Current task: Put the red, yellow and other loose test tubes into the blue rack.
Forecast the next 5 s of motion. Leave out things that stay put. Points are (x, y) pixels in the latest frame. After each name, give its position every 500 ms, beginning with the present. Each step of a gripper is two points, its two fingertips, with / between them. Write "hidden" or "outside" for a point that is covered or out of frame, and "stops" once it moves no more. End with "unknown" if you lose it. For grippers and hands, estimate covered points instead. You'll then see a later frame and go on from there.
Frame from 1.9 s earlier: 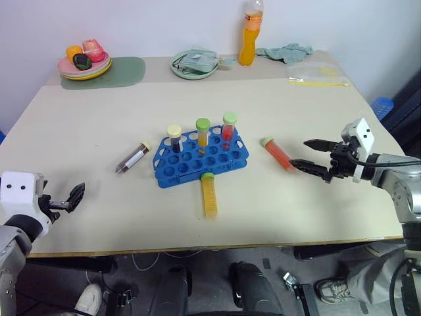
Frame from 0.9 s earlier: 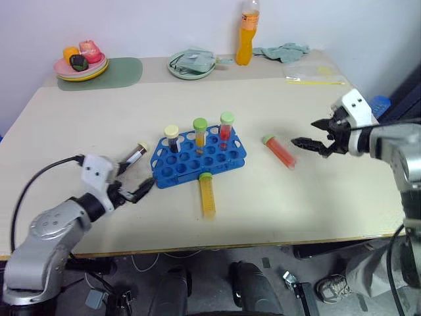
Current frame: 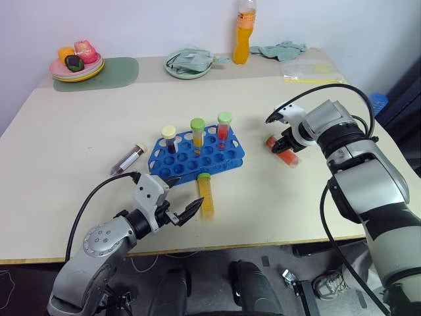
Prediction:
red test tube with green cap: (282, 151) (259, 148) (238, 138) (234, 136) (237, 142) (237, 146) (238, 147) (235, 147) stops
yellow test tube with green cap: (206, 196) (208, 196) (208, 196) (208, 196) (209, 196) (208, 196) (209, 196) (207, 196) (204, 197) (211, 182) (210, 131)
left gripper: (204, 197)/(181, 177) (198, 191)/(173, 172) (199, 182)/(175, 164) (200, 184)/(177, 165) (201, 185)/(177, 167) (184, 189)/(161, 171) (167, 196)/(145, 178) (170, 201)/(148, 183) (173, 203)/(150, 185) (174, 203)/(152, 184) (176, 194)/(152, 175)
right gripper: (272, 151)/(285, 140) (249, 150)/(262, 141) (228, 135)/(243, 130) (226, 131)/(240, 127) (223, 137)/(244, 126) (227, 167)/(246, 149) (221, 197)/(236, 182) (200, 190)/(219, 179) (193, 189)/(207, 182) (202, 175)/(213, 168) (203, 126)/(216, 119)

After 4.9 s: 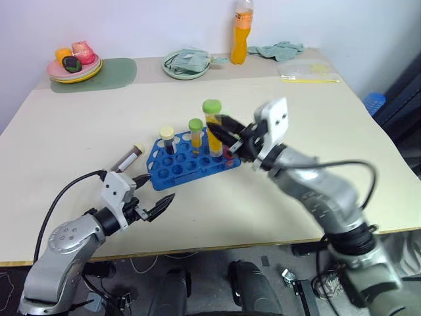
red test tube with green cap: (233, 147) (233, 147) (233, 147) (233, 147) (233, 147) (233, 147) (232, 146) (239, 146) stops
yellow test tube with green cap: (214, 128) (197, 142) (203, 143) (203, 147) (204, 152) (207, 154) (205, 154) (212, 154) stops
dark brown test tube with cream cap: (127, 160) (128, 159) (128, 159) (127, 160) (128, 160) (128, 159) (119, 157) (132, 139) (171, 139) (190, 146) (190, 148)
left gripper: (175, 194)/(151, 175) (178, 194)/(155, 176) (179, 193)/(155, 175) (179, 193)/(156, 175) (150, 172)/(125, 160) (129, 161)/(111, 151) (126, 157)/(112, 149) (140, 141)/(128, 134) (178, 140)/(165, 135) (197, 145)/(185, 143) (196, 147)/(184, 144)
right gripper: (206, 122)/(219, 115) (190, 139)/(203, 132) (196, 140)/(208, 133) (195, 145)/(209, 136) (192, 153)/(208, 131) (193, 186)/(202, 149) (197, 198)/(205, 161) (208, 194)/(218, 164) (213, 189)/(225, 163) (212, 189)/(223, 163) (212, 191)/(222, 165)

